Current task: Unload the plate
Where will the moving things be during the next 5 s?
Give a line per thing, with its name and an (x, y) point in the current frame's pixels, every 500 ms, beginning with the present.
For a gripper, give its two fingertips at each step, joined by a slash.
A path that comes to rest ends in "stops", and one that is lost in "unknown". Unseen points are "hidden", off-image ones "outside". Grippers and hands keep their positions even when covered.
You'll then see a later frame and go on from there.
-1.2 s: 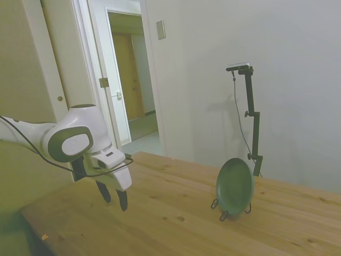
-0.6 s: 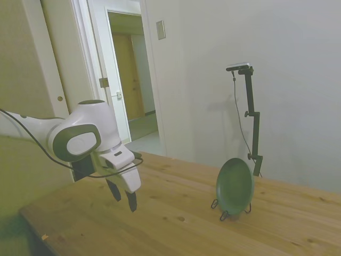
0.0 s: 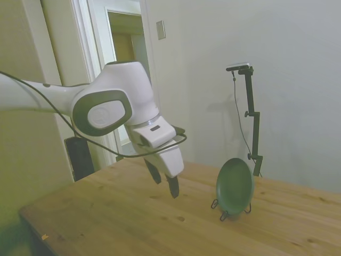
green plate: (235, 186) (235, 186) (235, 186) (235, 186) (235, 186) (235, 186) (235, 186) (235, 186) (233, 180) (227, 167) (208, 161)
black wire plate stand: (233, 198) (233, 198) (233, 198) (233, 198) (233, 198) (233, 198) (233, 198) (233, 198) (232, 198) (229, 195) (228, 194)
gripper: (180, 194)/(164, 181) (208, 183)/(189, 172) (256, 173)/(232, 163) (273, 164)/(246, 161) (267, 164)/(242, 163) (265, 164)/(241, 166) (264, 164)/(239, 166) (261, 165)/(242, 167) (255, 165)/(245, 167) (249, 161)/(248, 161) (222, 130)/(222, 130)

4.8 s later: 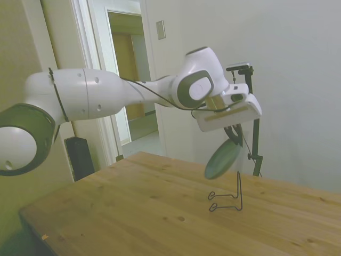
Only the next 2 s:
green plate: (223, 158) (186, 166) (156, 176) (155, 196) (155, 200)
gripper: (241, 145)/(241, 145) (188, 136)/(188, 136) (173, 180)/(173, 180) (175, 200)/(175, 200) (177, 205)/(173, 204)

